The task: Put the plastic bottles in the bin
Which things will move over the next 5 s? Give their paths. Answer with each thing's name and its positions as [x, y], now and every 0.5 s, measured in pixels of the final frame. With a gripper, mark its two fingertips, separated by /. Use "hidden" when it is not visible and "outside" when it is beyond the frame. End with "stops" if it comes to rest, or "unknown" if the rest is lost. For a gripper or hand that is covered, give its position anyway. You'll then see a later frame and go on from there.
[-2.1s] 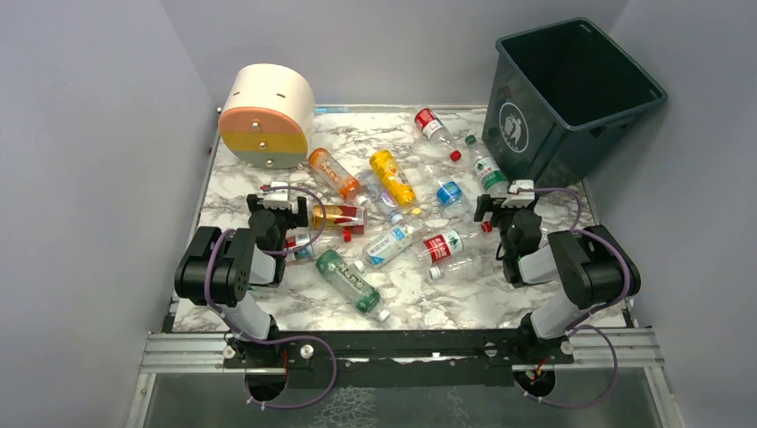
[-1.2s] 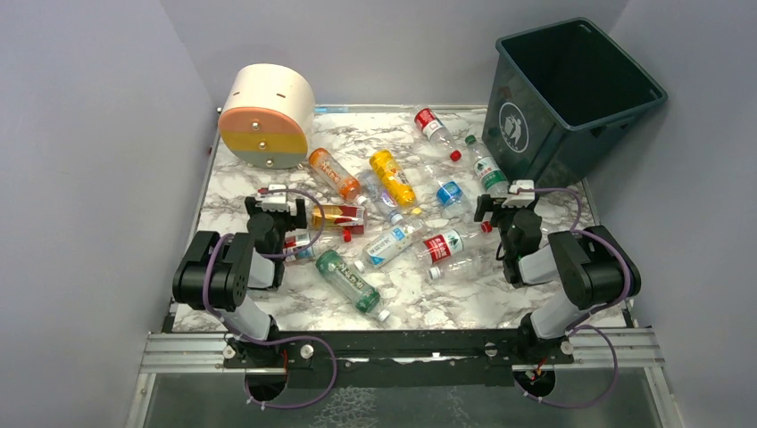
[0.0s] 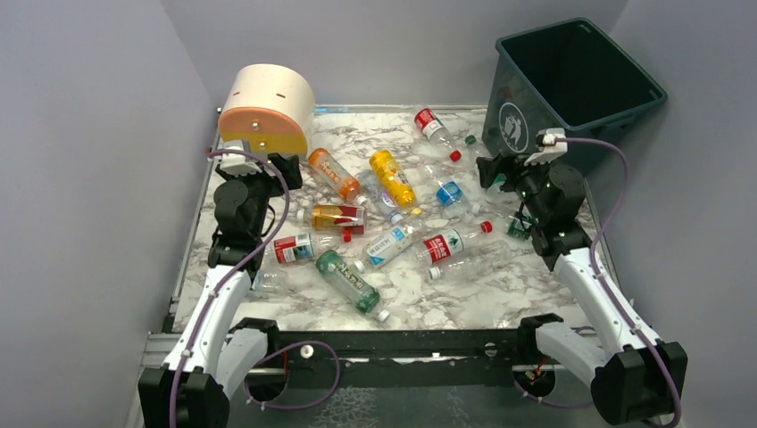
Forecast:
clear bottle with blue label: [446, 189] [446, 189] [446, 189] [446, 189] [446, 189] [446, 189] [444, 190] [443, 188] [446, 176] [448, 163] [449, 124]
robot's left gripper: [261, 162]/[295, 155] [282, 149]/[314, 147] [307, 171]/[332, 168] [328, 184]/[348, 182] [342, 187]/[362, 187] [350, 194]/[372, 193] [349, 197]/[372, 196] [349, 197]/[371, 197] [347, 196]/[370, 196] [344, 213]/[367, 211] [344, 220]/[367, 217]
robot's right gripper: [480, 157]/[513, 154] [473, 158]/[503, 158] [458, 187]/[484, 192] [441, 201]/[469, 201] [438, 191]/[467, 187] [433, 190]/[461, 184] [433, 192]/[454, 188] [436, 190]/[451, 187] [439, 169]/[454, 166] [443, 163]/[457, 160] [443, 126]/[458, 123]

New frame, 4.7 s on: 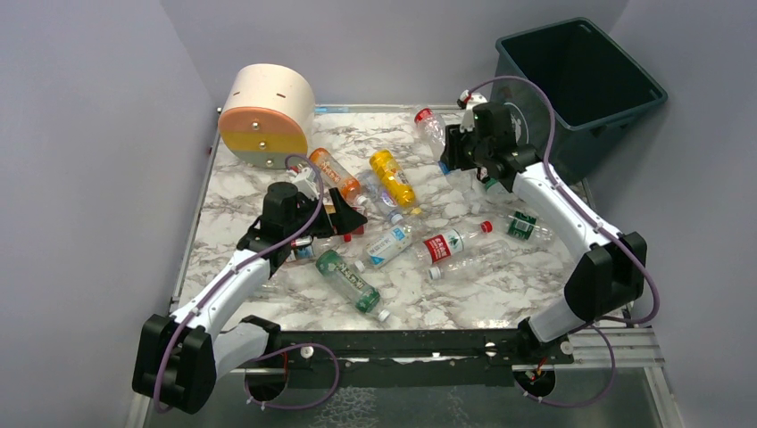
clear bottle with blue label: [448, 160] [449, 106] [484, 63] [548, 30] [574, 34] [577, 41] hidden hidden hidden hidden hidden
robot's left gripper: [344, 221]/[366, 219] [345, 220]/[367, 218] [351, 229]/[373, 227] [354, 227]/[375, 226] [357, 232]/[378, 230] [356, 234]/[378, 232] [356, 234]/[379, 232] [355, 231]/[378, 230] [354, 228]/[377, 227] stops
robot's right gripper: [443, 157]/[458, 154] [445, 112]/[459, 109] [464, 51]/[481, 50] [549, 10]/[568, 15] [577, 31]/[597, 38] [568, 47]/[593, 58] [558, 61]/[585, 72] [541, 57]/[579, 72] [481, 71]/[515, 72] [446, 122]/[474, 116] [439, 171]/[464, 166]

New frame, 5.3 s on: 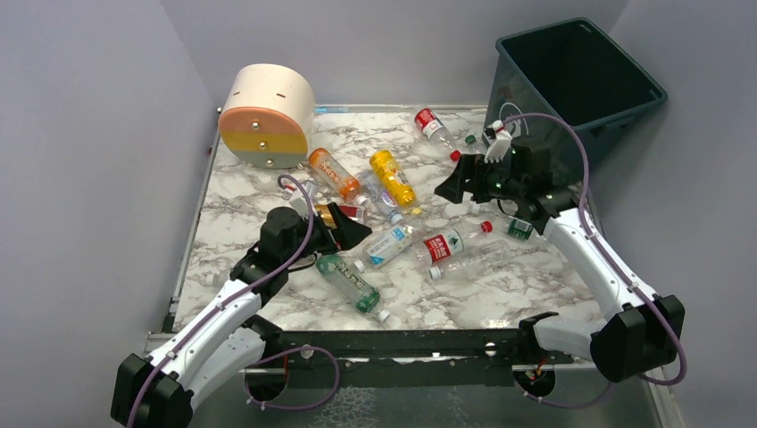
robot's right gripper: [437, 189]/[461, 186] [438, 200]/[463, 198] [440, 200]/[465, 199] [442, 201]/[467, 200] [443, 201]/[468, 200] [452, 183]/[482, 184] [470, 172]/[499, 172] [476, 162]/[501, 160] [475, 171]/[503, 166] [474, 176]/[501, 171] [475, 183]/[495, 179]

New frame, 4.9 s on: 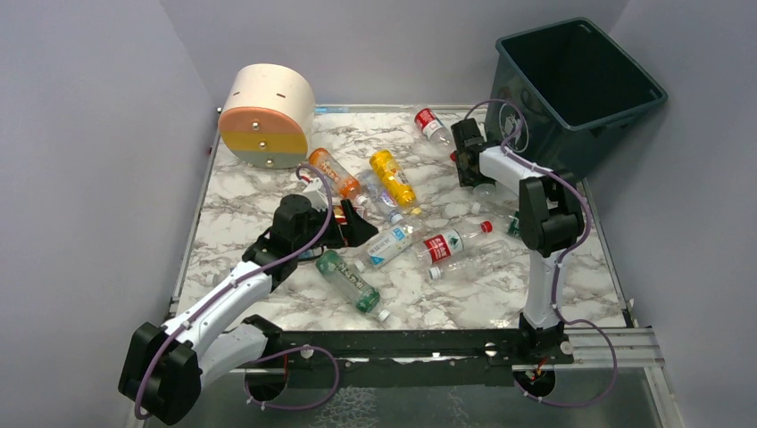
clear bottle with green cap: [478, 170] [478, 166] [467, 162] [447, 164] [438, 176] [433, 184] [432, 167] [435, 115] [473, 73] [533, 48] [571, 50]
robot's right gripper: [474, 182]/[495, 179] [475, 177]/[494, 175] [463, 174]/[482, 171] [439, 181]/[459, 177] [435, 197]/[453, 193] [431, 203]/[449, 199] [430, 184]/[448, 180] [430, 134]/[451, 130] [456, 80]/[480, 80] [522, 57]/[545, 64] [554, 62]/[575, 73]

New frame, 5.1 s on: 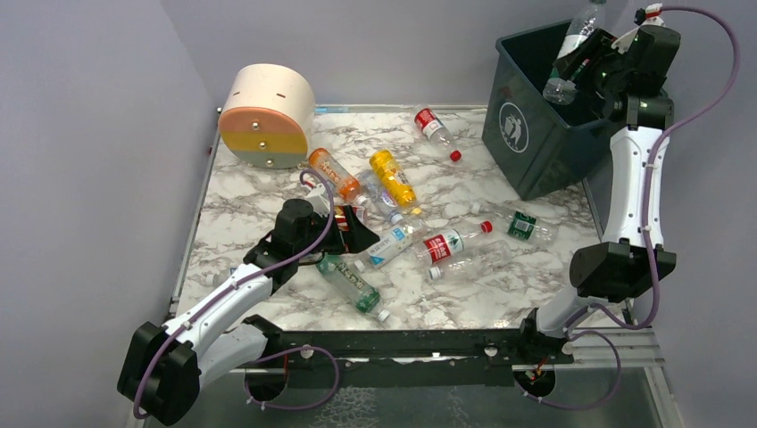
clear bottle with green cap: [576, 51] [577, 53] [566, 79] hidden hidden hidden hidden hidden hidden hidden hidden
robot's right gripper: [557, 62]/[577, 73] [561, 65]/[580, 76] [556, 74]/[578, 87] [553, 78]/[575, 92] [519, 71]/[545, 83] [429, 102]/[456, 98] [393, 189]/[419, 178] [406, 215]/[433, 204] [412, 200]/[440, 193] [427, 152]/[454, 149] [429, 136]/[456, 133]

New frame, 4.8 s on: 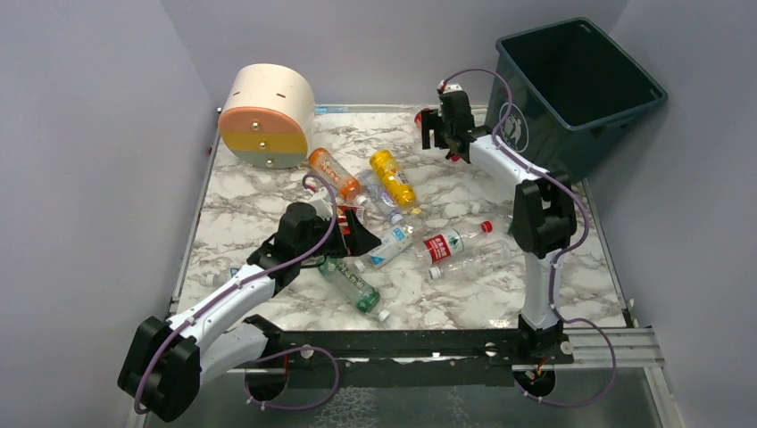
clear bottle with red label and red cap: [435, 131] [435, 131] [427, 128] [426, 128] [424, 138] [422, 148] [420, 154] [424, 171] [426, 177] [424, 175] [413, 163]
robot's right gripper: [428, 138]/[455, 135] [425, 134]/[452, 130] [422, 139]/[446, 135] [423, 138]/[440, 135] [426, 148]/[441, 146] [421, 155]/[435, 153] [423, 167]/[437, 164] [429, 187]/[443, 185] [428, 192]/[441, 189] [428, 191]/[441, 188] [415, 175]/[428, 172]

